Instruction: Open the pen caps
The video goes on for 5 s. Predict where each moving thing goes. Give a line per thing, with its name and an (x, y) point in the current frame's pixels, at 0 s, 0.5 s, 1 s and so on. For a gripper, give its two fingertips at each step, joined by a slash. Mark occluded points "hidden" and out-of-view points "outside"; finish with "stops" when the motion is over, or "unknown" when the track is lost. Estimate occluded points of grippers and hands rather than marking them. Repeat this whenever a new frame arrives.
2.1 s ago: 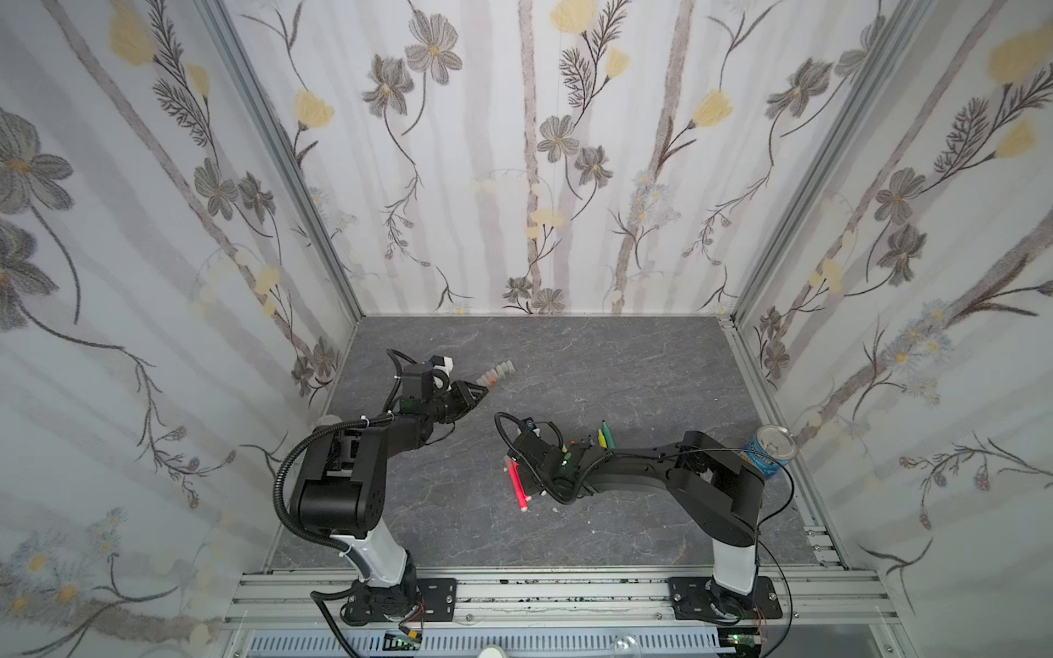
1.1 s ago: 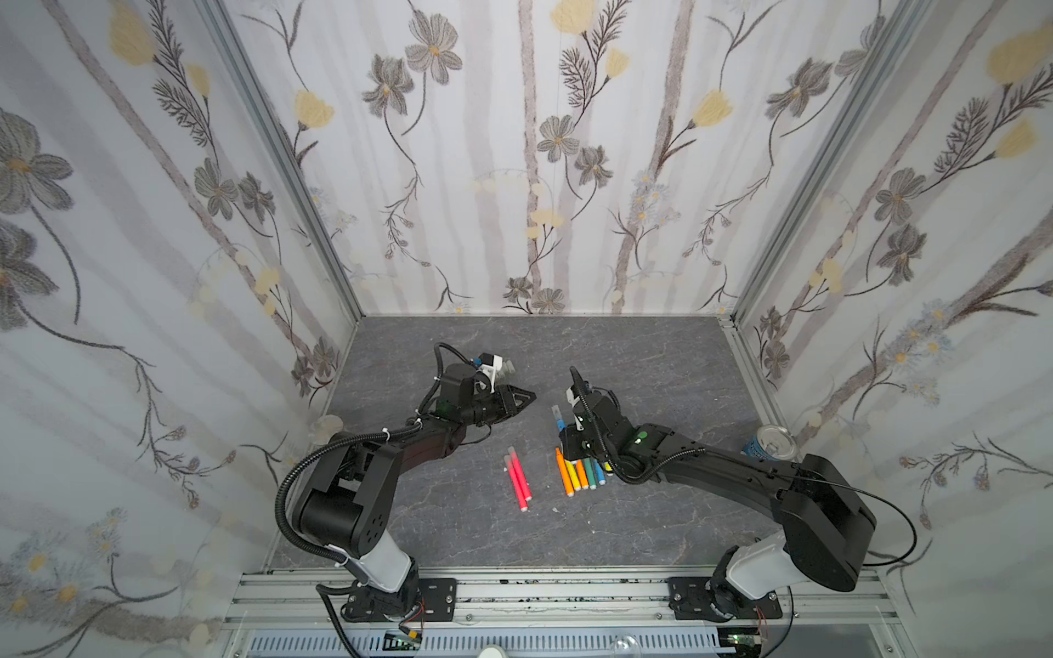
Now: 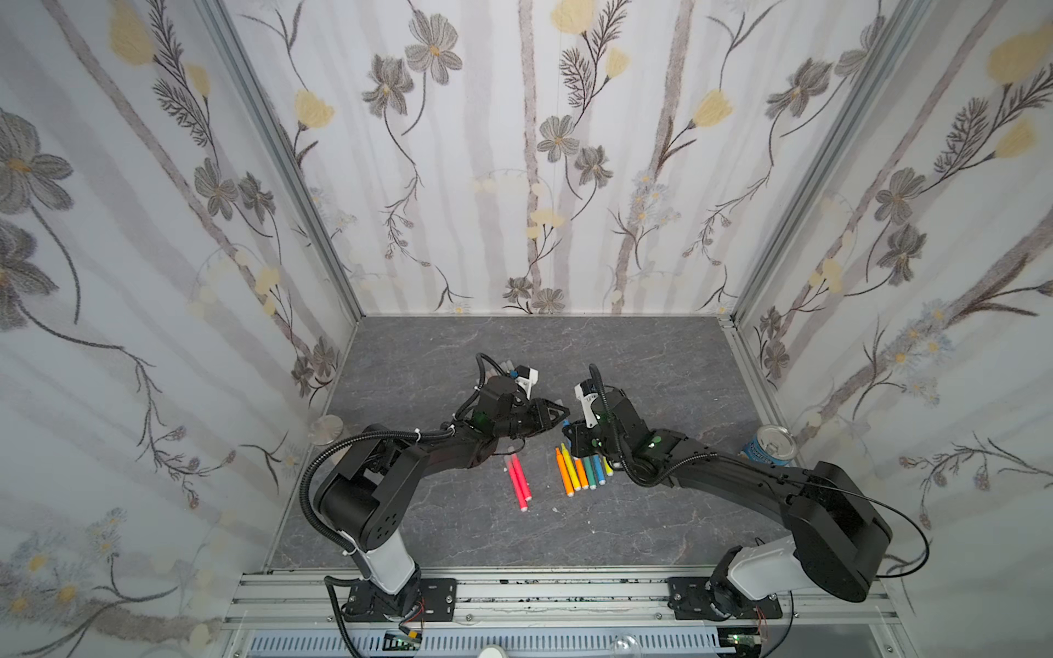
blue marker: (573, 434) (571, 434) (570, 434) (568, 433) (567, 433) (565, 433) (563, 434) (563, 436) (563, 436) (559, 441) (551, 462)
translucent cap of blue marker: (564, 413) (563, 411) (562, 411) (561, 410) (560, 409) (559, 408) (556, 408) (555, 406) (555, 406) (546, 401) (515, 385)
left gripper: (569, 408)/(569, 415) (569, 405)/(569, 411) (569, 404)/(569, 410) (568, 403)/(568, 408) (567, 403)/(567, 408) (566, 403)/(566, 408) (564, 403)/(564, 408) (563, 401)/(563, 406) (564, 403)/(564, 406) (555, 397)/(555, 401) (523, 380)/(523, 385)
right gripper: (564, 433)/(573, 429) (563, 433)/(573, 429) (561, 432)/(571, 429) (560, 431)/(570, 428) (559, 431)/(569, 428) (557, 432)/(567, 429) (556, 434)/(566, 431) (556, 434)/(566, 431) (556, 434)/(566, 431) (553, 439)/(563, 435) (546, 465)/(555, 462)

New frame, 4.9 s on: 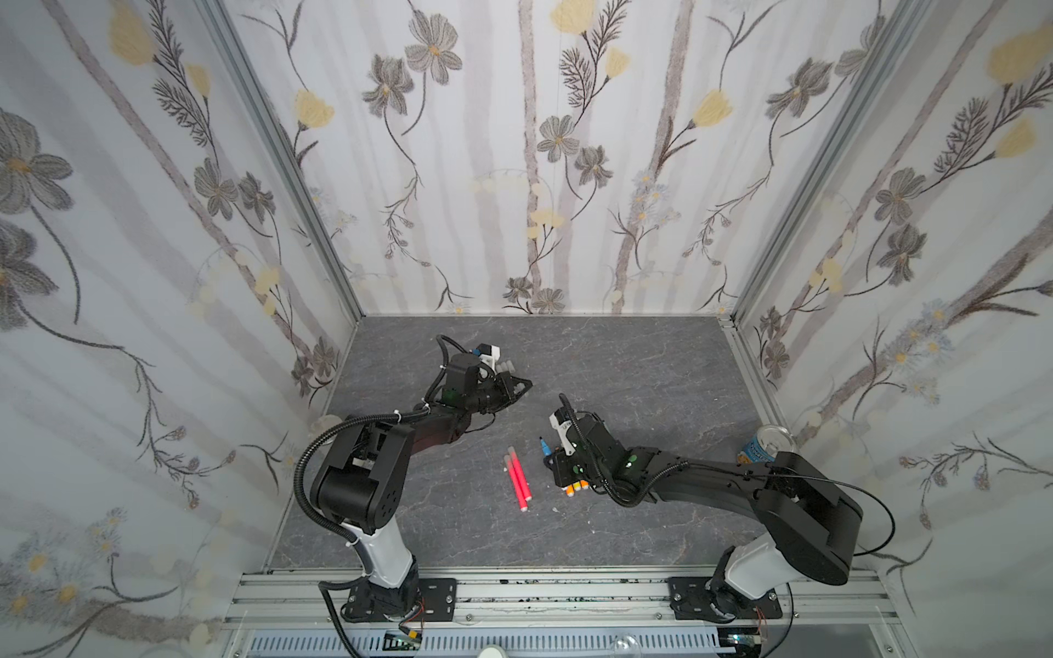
translucent cap of blue marker: (523, 387) (482, 380) (475, 390) stops
left gripper: (531, 382)/(531, 387) (489, 375)/(489, 380) (480, 387)/(480, 392) stops
right gripper: (546, 462)/(556, 459) (545, 475)/(553, 472) (545, 478)/(554, 475) (543, 477)/(555, 473) (543, 472)/(558, 467) (549, 472)/(563, 467) (553, 472)/(566, 467) (552, 473)/(565, 468) (542, 478)/(555, 473) (522, 479)/(535, 474) (515, 480)/(528, 475)

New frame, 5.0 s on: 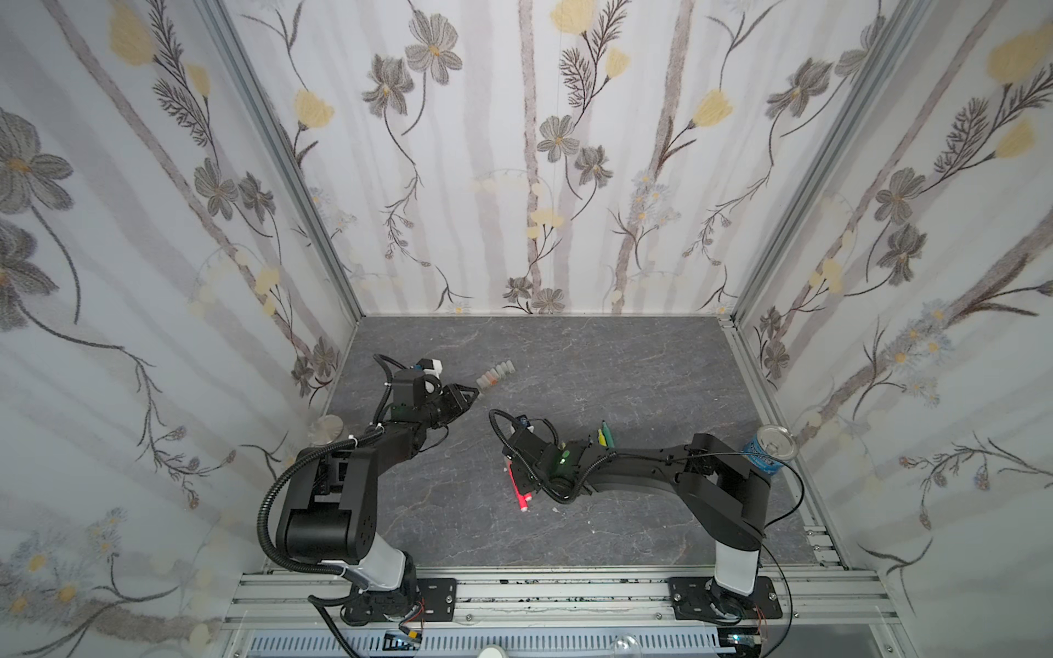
pink marker: (520, 474) (520, 474) (520, 470) (538, 431) (534, 427) stops
left gripper: (477, 390)/(477, 396) (483, 391)/(482, 398) (490, 392)/(490, 398) (507, 396)/(507, 403) (523, 400)/(523, 407) stops
right gripper: (515, 480)/(528, 475) (515, 480)/(525, 477) (518, 480)/(526, 477) (535, 436)/(543, 433) (531, 429)/(539, 425) stops

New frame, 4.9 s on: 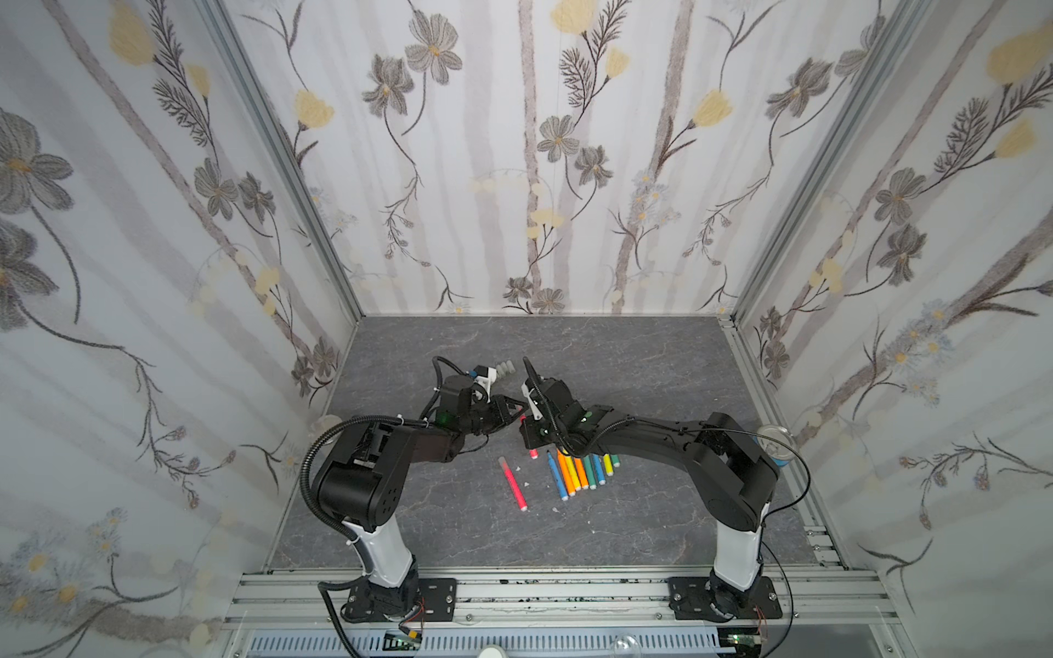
pink marker: (528, 431) (528, 431) (528, 435) (531, 436) (524, 424) (518, 412) (531, 415) (534, 415) (540, 424) (541, 434) (540, 450)
translucent cap of pink marker: (520, 408) (520, 408) (520, 412) (522, 413) (515, 402) (509, 390) (525, 392) (526, 392) (532, 401) (531, 412) (528, 431)
left gripper: (526, 405)/(526, 408) (526, 405)/(526, 409) (526, 408)/(526, 413) (528, 408)/(528, 413) (520, 397)/(520, 402) (514, 385)/(514, 390) (530, 387)/(530, 392) (533, 388)/(533, 393) (539, 396)/(539, 401) (535, 401)/(535, 406) (518, 393)/(518, 398)
right gripper: (523, 431)/(533, 428) (523, 431)/(533, 428) (523, 437)/(533, 434) (526, 440)/(537, 436) (527, 441)/(540, 434) (526, 438)/(542, 430) (518, 425)/(538, 417) (523, 422)/(538, 415) (533, 429)/(545, 424) (536, 440)/(547, 435) (535, 458)/(547, 453)

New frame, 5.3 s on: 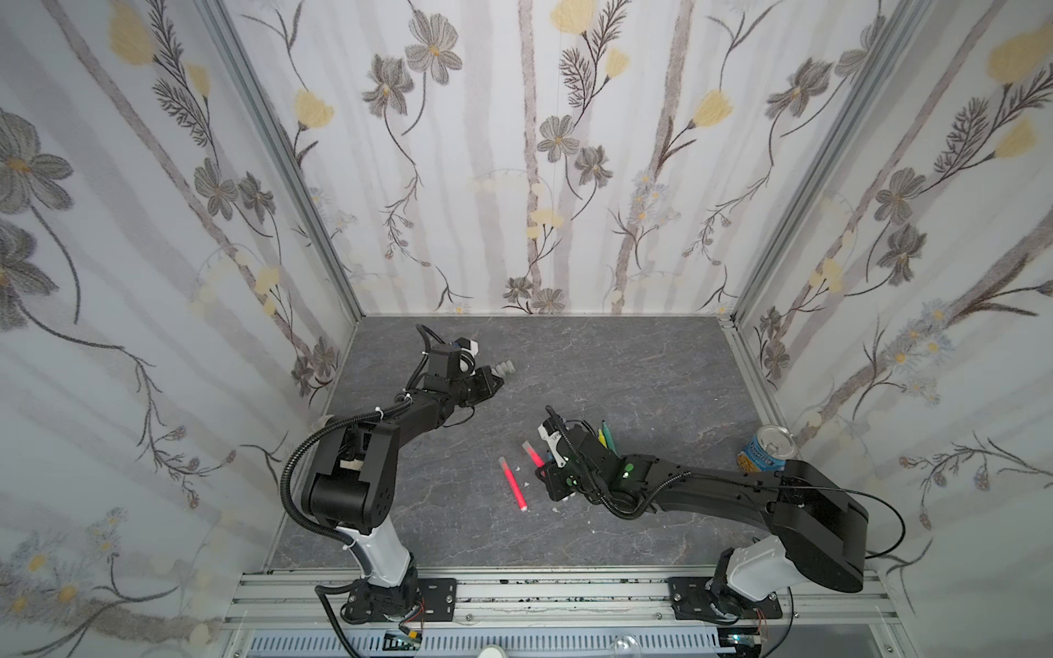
pink marker: (541, 466) (551, 431) (548, 424) (548, 423) (550, 423) (555, 441) (555, 462) (543, 475) hidden hidden hidden
translucent cap of pink marker: (528, 447) (539, 411) (536, 403) (536, 401) (538, 401) (523, 387) (488, 377) (475, 392) stops
left gripper: (503, 380)/(503, 385) (521, 374)/(523, 383) (543, 389)/(543, 395) (543, 395)/(543, 400) (545, 396)/(545, 401) (530, 382)/(530, 387) (494, 372)/(494, 377) (480, 388)/(480, 393) stops
right gripper: (536, 472)/(548, 467) (546, 437)/(557, 432) (540, 428)/(551, 423) (540, 426)/(551, 421) (541, 426)/(553, 421) (548, 444)/(559, 439) (548, 469)/(559, 464) (536, 482)/(547, 478) (536, 487)/(546, 484) stops

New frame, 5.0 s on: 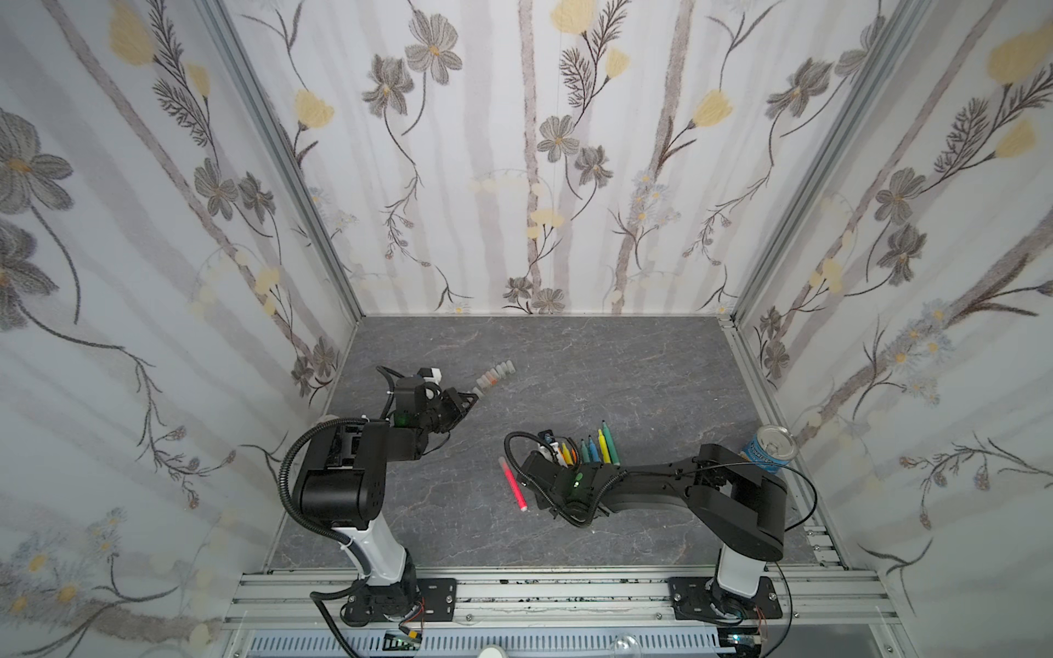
pink marker: (513, 484) (513, 484) (513, 484) (513, 484) (513, 484) (513, 484) (513, 484) hidden (538, 450) (563, 423) (559, 423)
left gripper: (477, 395)/(477, 400) (477, 396)/(477, 401) (477, 400)/(477, 404) (478, 400)/(477, 405) (478, 395)/(477, 401) (476, 389)/(475, 395) (474, 383)/(474, 390) (476, 383)/(476, 390) (508, 385)/(508, 392) (547, 391)/(547, 398) (555, 395)/(555, 401)
right gripper: (540, 490)/(553, 485) (536, 485)/(551, 480) (538, 481)/(553, 476) (540, 482)/(555, 477) (535, 484)/(550, 480) (519, 488)/(534, 483) (505, 490)/(520, 485) (510, 490)/(520, 487) (535, 458)/(544, 455) (559, 427)/(569, 424) (555, 426)/(564, 423)

